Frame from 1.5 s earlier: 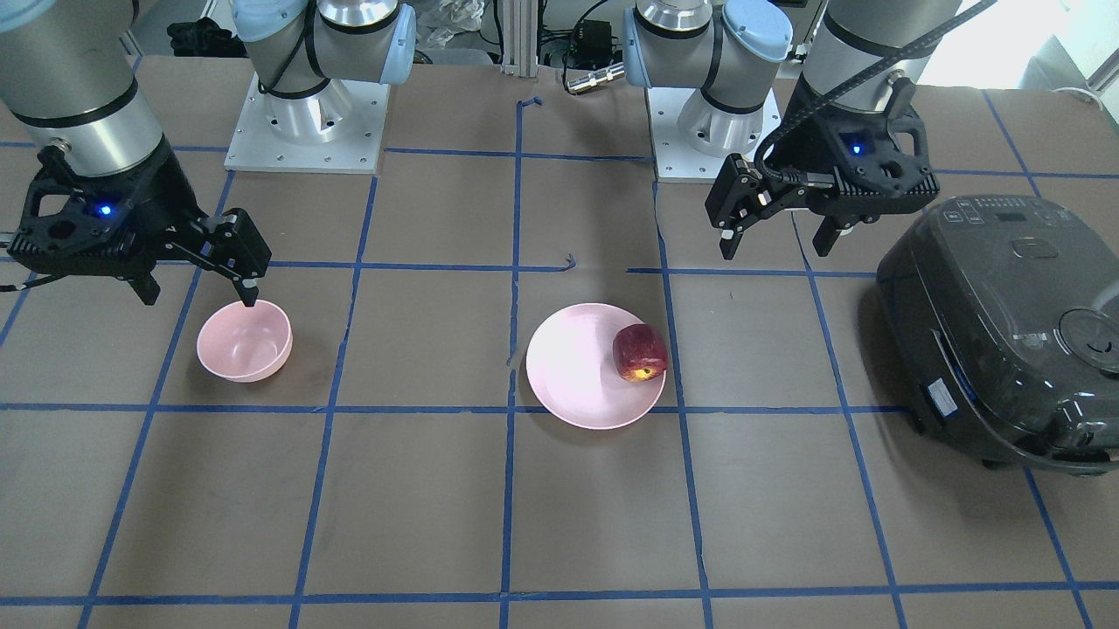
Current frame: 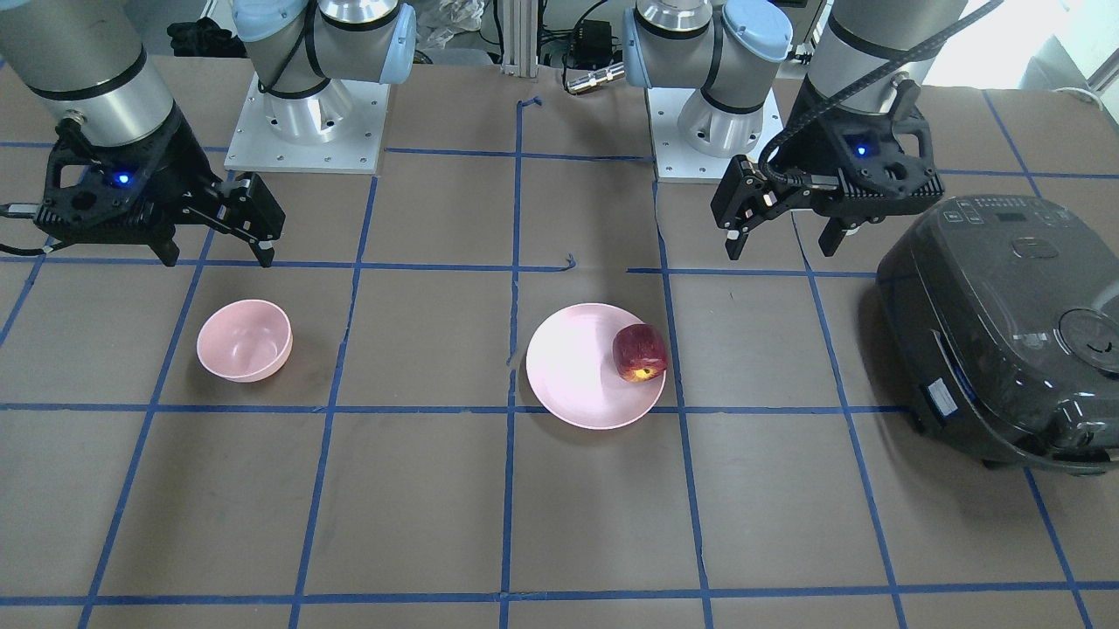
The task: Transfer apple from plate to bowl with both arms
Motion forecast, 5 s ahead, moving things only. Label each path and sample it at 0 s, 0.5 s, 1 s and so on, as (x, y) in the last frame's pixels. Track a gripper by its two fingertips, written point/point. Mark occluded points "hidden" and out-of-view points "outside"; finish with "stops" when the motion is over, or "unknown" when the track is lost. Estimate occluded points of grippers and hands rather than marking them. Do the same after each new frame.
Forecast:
red apple: (640, 353) (640, 353) (640, 353) (640, 353) (640, 353) (640, 353) (628, 356) (600, 362) (570, 367) (522, 353) (517, 351)
small pink bowl: (243, 341) (243, 341) (243, 341) (243, 341) (243, 341) (243, 341) (243, 341) (243, 341) (243, 343) (241, 373) (320, 358)
robot's left gripper: (818, 246)/(733, 250) (817, 244)/(732, 248) (793, 264)/(713, 272) (744, 280)/(677, 301) (689, 312)/(630, 334) (672, 337)/(613, 348) (661, 345)/(610, 352) (654, 354)/(606, 362) (592, 350)/(549, 369) (546, 336)/(508, 359) (543, 335)/(505, 359)
robot's right gripper: (267, 262)/(179, 261) (269, 254)/(183, 253) (268, 247)/(181, 246) (274, 225)/(187, 225) (260, 250)/(174, 248) (203, 303)/(128, 291) (209, 340)/(145, 327) (233, 351)/(173, 340) (252, 361)/(208, 354) (218, 374)/(215, 374) (288, 374)/(285, 374)

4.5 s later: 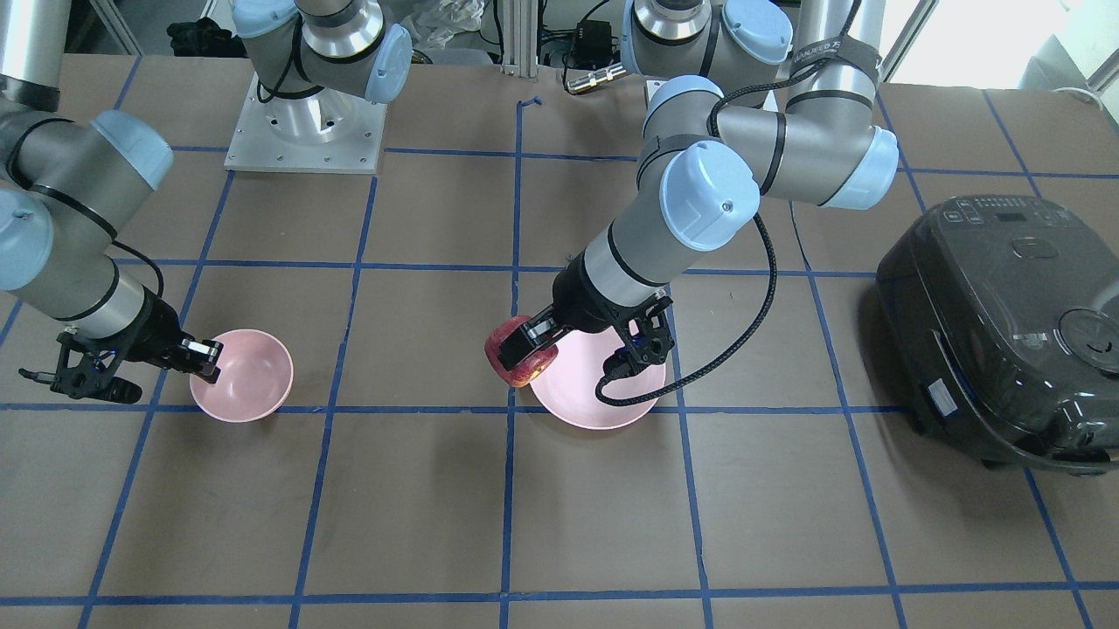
red apple: (518, 351) (517, 351) (516, 351) (501, 342) (479, 327) (469, 320) (468, 324) (468, 329) stops
small pink bowl: (241, 376) (328, 356) (415, 337) (452, 330) (463, 330) stops
robot's left gripper: (545, 336)/(507, 359) (543, 335)/(505, 359) (542, 336)/(505, 361) (520, 324)/(482, 349) (499, 310)/(461, 333) (489, 302)/(451, 324) (488, 310)/(450, 332) (490, 312)/(441, 338) (506, 294)/(444, 317) (567, 221)/(497, 238) (688, 234)/(607, 236)
robot's right gripper: (219, 376)/(216, 375) (300, 372)/(297, 372) (389, 349)/(386, 349) (447, 334)/(425, 338) (381, 364)/(315, 365) (302, 367)/(228, 363) (285, 343)/(208, 336) (285, 311)/(207, 303) (283, 257)/(202, 249) (299, 223)/(214, 219) (298, 203)/(211, 200)

